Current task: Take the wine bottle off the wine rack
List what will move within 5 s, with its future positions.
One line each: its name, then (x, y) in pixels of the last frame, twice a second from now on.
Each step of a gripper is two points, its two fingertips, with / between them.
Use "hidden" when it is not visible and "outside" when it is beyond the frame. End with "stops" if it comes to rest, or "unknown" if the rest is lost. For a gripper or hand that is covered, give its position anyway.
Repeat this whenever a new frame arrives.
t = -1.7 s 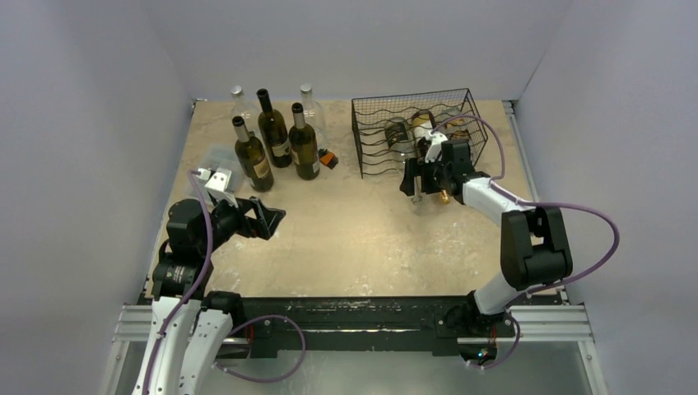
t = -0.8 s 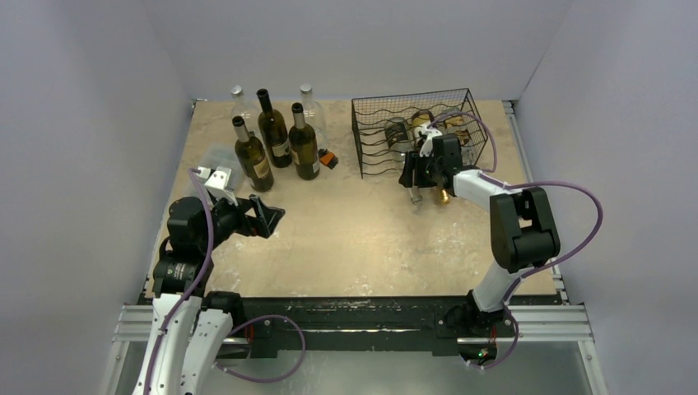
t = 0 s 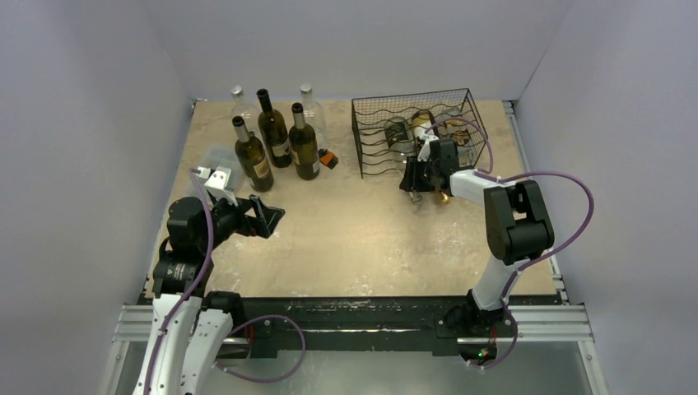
tall clear wine bottle with dark label: (404, 153) (406, 160) (410, 171) (414, 182) (417, 186) (417, 190) (416, 195) (409, 196) (403, 193) (395, 196) (387, 198)
robot's right gripper: (401, 186)/(411, 186) (404, 187)/(414, 186) (408, 203)/(418, 203) (414, 212)/(423, 212) (417, 220)/(426, 220) (419, 225)/(428, 225) (418, 230)/(427, 230) (416, 230)/(425, 229) (412, 229)/(420, 228) (411, 230)/(419, 229) (401, 234)/(408, 230)

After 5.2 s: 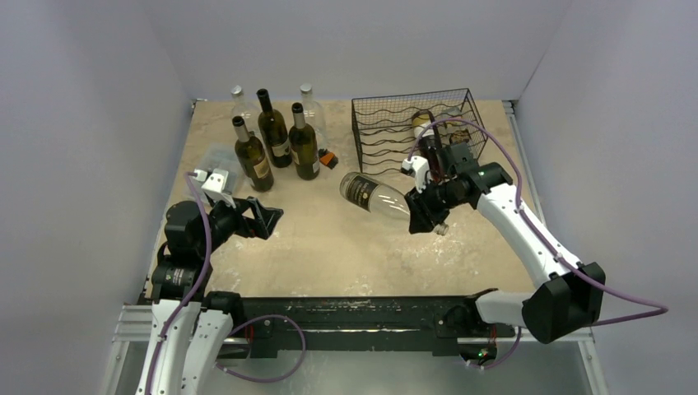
tall clear wine bottle with dark label: (383, 200) (390, 215) (394, 223) (393, 221) (390, 230) (386, 233) stops
robot's left gripper: (255, 202)/(282, 210) (256, 202)/(283, 210) (261, 203)/(287, 213) (286, 205)/(303, 219) (318, 213)/(333, 231) (361, 218)/(374, 247) (383, 215)/(394, 247) (392, 222)/(400, 246) (388, 221)/(397, 245) (383, 221)/(394, 245) (379, 223)/(391, 247)
robot's right gripper: (409, 229)/(416, 222) (426, 228)/(428, 215) (435, 217)/(432, 203) (431, 205)/(424, 193) (426, 200)/(414, 193) (411, 204)/(399, 199) (411, 206)/(398, 201) (410, 205)/(398, 200) (412, 207)/(387, 191) (410, 222)/(394, 193) (401, 224)/(416, 184)

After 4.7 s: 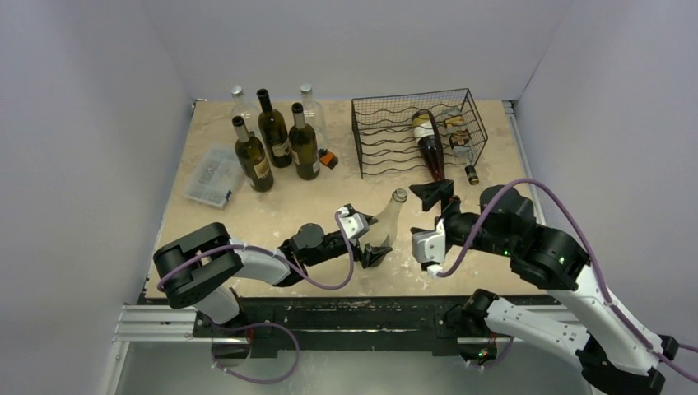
tall clear wine bottle with dark label: (384, 229) (382, 230) (383, 231) (385, 232) (387, 233) (387, 234) (377, 229) (348, 218) (318, 206) (295, 192) (288, 178)
robot's left gripper: (380, 222)/(391, 246) (378, 223)/(391, 247) (378, 222)/(392, 246) (382, 223)/(396, 246) (382, 222)/(398, 249) (391, 206)/(406, 230) (397, 211)/(405, 222) (377, 208)/(386, 219) (325, 186)/(337, 193) (281, 163)/(295, 166) (275, 149)/(288, 151)
robot's right gripper: (408, 227)/(407, 188) (388, 224)/(403, 193) (387, 223)/(399, 197) (383, 204)/(388, 195) (384, 204)/(387, 196) (383, 206)/(387, 197) (384, 207)/(387, 197) (385, 213)/(390, 175) (396, 228)/(403, 197) (403, 224)/(412, 194) (405, 224)/(414, 192)

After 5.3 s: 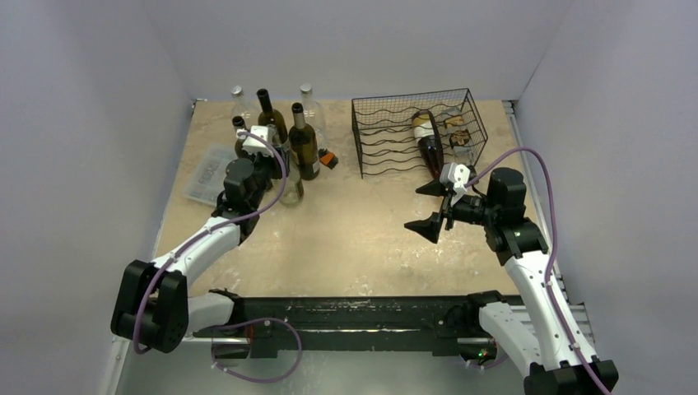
robot's left gripper: (276, 146)/(289, 148) (269, 137)/(293, 140) (258, 130)/(291, 134) (270, 155)/(298, 163) (284, 196)/(307, 209) (273, 208)/(298, 222) stops
robot's right gripper: (405, 223)/(415, 191) (405, 223)/(416, 191) (406, 222)/(417, 190) (408, 219)/(420, 188) (412, 214)/(427, 186) (414, 213)/(429, 187) (416, 187)/(437, 170) (440, 166)/(464, 160) (456, 169)/(475, 167) (457, 166)/(475, 163) (461, 170)/(472, 168)

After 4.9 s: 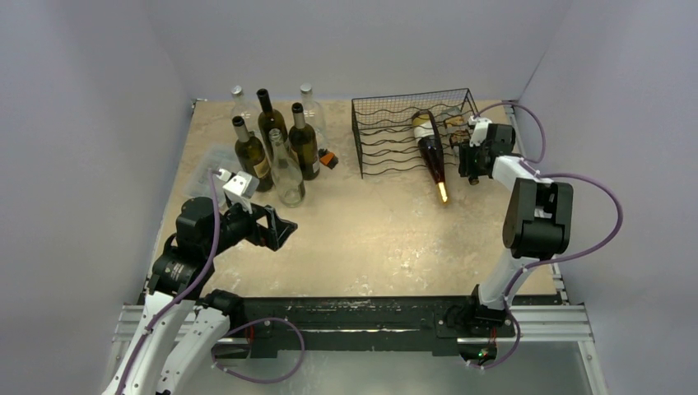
clear bottle with gold label and black cap: (460, 142) (460, 142) (461, 142) (465, 147) (468, 153) (471, 160) (475, 167) (479, 173) (479, 180) (481, 187) (486, 191)
robot's right gripper: (460, 170)/(472, 168) (462, 173)/(471, 172) (463, 173)/(471, 172) (468, 175)/(476, 175) (470, 184)/(477, 183) (475, 186)/(483, 186) (479, 185)/(488, 186) (482, 189)/(490, 189) (482, 198)/(491, 197) (487, 202)/(497, 201) (496, 201)/(506, 198)

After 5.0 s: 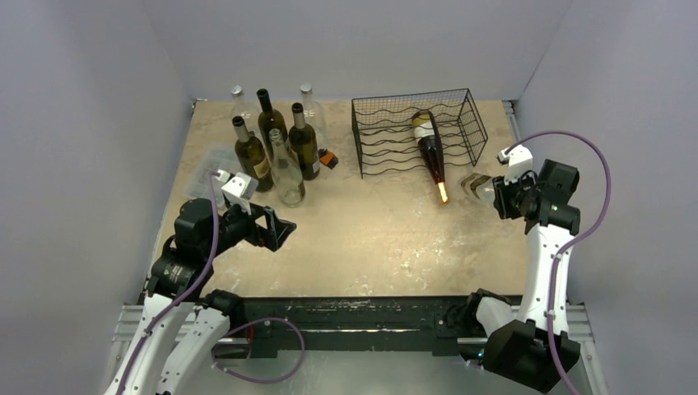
clear bottle with gold label and black cap: (486, 191) (487, 199) (485, 206) (482, 213) (462, 218) (441, 223) (421, 228) (409, 227) (402, 227) stops
robot's left gripper: (270, 210)/(296, 224) (270, 210)/(296, 224) (270, 210)/(296, 224) (272, 211)/(297, 225) (281, 214)/(303, 231) (299, 219)/(313, 243) (342, 247)/(350, 280) (378, 227)/(386, 264) (390, 217)/(401, 252) (395, 218)/(407, 251) (397, 223)/(405, 245)
robot's right gripper: (496, 201)/(506, 198) (500, 208)/(509, 204) (500, 216)/(509, 211) (497, 221)/(505, 215) (491, 228)/(498, 221) (464, 229)/(469, 220) (442, 228)/(444, 219) (425, 231)/(426, 221) (418, 231)/(419, 221) stops

